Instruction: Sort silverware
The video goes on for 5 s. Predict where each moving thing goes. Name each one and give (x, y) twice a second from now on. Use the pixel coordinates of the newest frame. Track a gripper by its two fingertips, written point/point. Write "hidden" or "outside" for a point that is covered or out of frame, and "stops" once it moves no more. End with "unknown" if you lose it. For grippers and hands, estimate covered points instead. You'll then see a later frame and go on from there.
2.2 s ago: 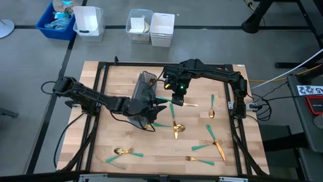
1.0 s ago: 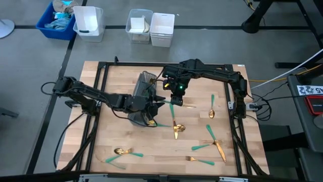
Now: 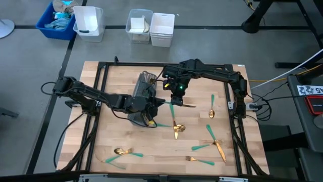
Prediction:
gold knife with green handle: (176, 104) (175, 105) (161, 103) (147, 101) (139, 99) (141, 97) (143, 97) (143, 97) stops
robot's left gripper: (165, 102)/(165, 102) (164, 102)/(164, 103) (158, 101)/(158, 102) (140, 100)/(140, 101) (130, 105)/(130, 105) (136, 102)/(136, 103) (140, 101)/(141, 101) (144, 100)/(145, 101) (146, 102)/(146, 103) stops
robot's right gripper: (173, 104)/(173, 103) (173, 100)/(173, 99) (183, 87)/(183, 85) (183, 80)/(183, 78) (162, 86)/(163, 84) (151, 87)/(152, 85) (150, 87)/(150, 85) (150, 93)/(150, 91) (147, 101)/(147, 100) stops

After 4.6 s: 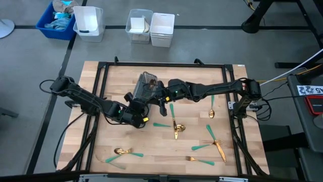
robot's left gripper: (147, 102)/(147, 103) (147, 103)/(148, 105) (144, 106)/(144, 108) (136, 131)/(135, 133) (120, 141)/(120, 142) (114, 139)/(115, 140) (111, 146)/(114, 150) (113, 146)/(116, 149) stops
robot's right gripper: (147, 103)/(147, 101) (148, 103)/(148, 101) (150, 104)/(150, 102) (159, 105)/(159, 103) (164, 118)/(164, 116) (167, 132)/(166, 130) (171, 142)/(171, 140) (174, 148)/(174, 146) (175, 150)/(175, 148) stops

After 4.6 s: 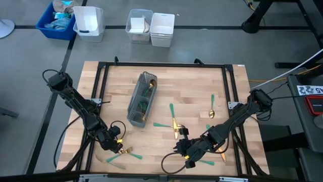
large gold spoon with green handle: (128, 153) (129, 153) (129, 153) (131, 154) (133, 156) (146, 150) (149, 122) (142, 80) (146, 85) (146, 89) (146, 92)
robot's left gripper: (114, 148)/(117, 150) (115, 149)/(118, 151) (117, 150)/(118, 151) (118, 151)/(118, 151) (120, 153)/(120, 153) (135, 147)/(135, 147) (137, 111)/(137, 111) (126, 72)/(126, 72) (136, 77)/(136, 77) (142, 81)/(142, 82) (143, 82)/(142, 84)
robot's right gripper: (174, 151)/(174, 149) (174, 151)/(174, 149) (174, 151)/(174, 149) (174, 151)/(174, 149) (174, 151)/(174, 149) (175, 150)/(175, 148) (182, 132)/(182, 130) (184, 128)/(184, 126) (182, 121)/(182, 119) (179, 114)/(180, 112) (181, 118)/(182, 117)

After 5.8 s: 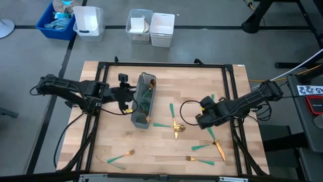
small gold spoon with green handle: (212, 107) (212, 107) (212, 107) (212, 107) (211, 107) (204, 108) (191, 107) (182, 98) (180, 87) (183, 84) (183, 84)
robot's left gripper: (136, 87)/(136, 90) (135, 93)/(136, 96) (136, 95)/(136, 98) (136, 95)/(136, 98) (136, 95)/(136, 98) (136, 95)/(136, 98) (136, 95)/(136, 99) (133, 98)/(133, 101) (146, 100)/(146, 103) (169, 103)/(169, 109) (176, 95)/(178, 102)
robot's right gripper: (207, 109)/(208, 108) (211, 109)/(213, 108) (211, 109)/(212, 108) (211, 108)/(212, 108) (210, 109)/(210, 109) (203, 110)/(204, 110) (193, 110)/(193, 110) (179, 100)/(179, 100) (180, 87)/(180, 87) stops

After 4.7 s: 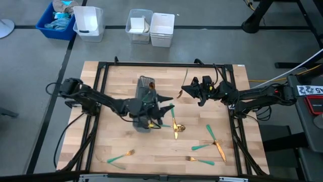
small gold spoon with green handle: (183, 84) (183, 84) (183, 84) (185, 85) (185, 90) (160, 90) (140, 94) (140, 100) (144, 98) stops
robot's left gripper: (173, 99)/(174, 106) (178, 93)/(179, 99) (179, 91)/(181, 96) (180, 93)/(180, 93) (177, 95)/(177, 95) (150, 96)/(150, 96) (128, 109)/(128, 109) (133, 106)/(133, 105) (140, 103)/(141, 103) (142, 101)/(143, 100) (143, 100)/(144, 100)
robot's right gripper: (182, 87)/(182, 87) (182, 87)/(182, 87) (182, 86)/(182, 86) (182, 86)/(182, 86) (182, 92)/(182, 91) (181, 100)/(180, 97) (179, 97)/(178, 94) (178, 98)/(178, 96) (178, 100)/(179, 97) (179, 101)/(179, 99) (179, 104)/(179, 102)

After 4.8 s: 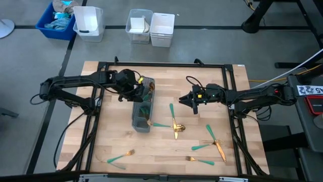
robot's left gripper: (142, 102)/(143, 102) (145, 97)/(146, 97) (142, 116)/(142, 116) (117, 146)/(117, 146) (106, 147)/(106, 150) (98, 160)/(96, 165) (97, 162)/(94, 167) (95, 166)/(92, 170) (100, 157)/(97, 162) (102, 156)/(100, 161) (101, 154)/(98, 158)
robot's right gripper: (179, 101)/(179, 99) (181, 109)/(181, 107) (183, 118)/(183, 116) (185, 124)/(185, 122) stops

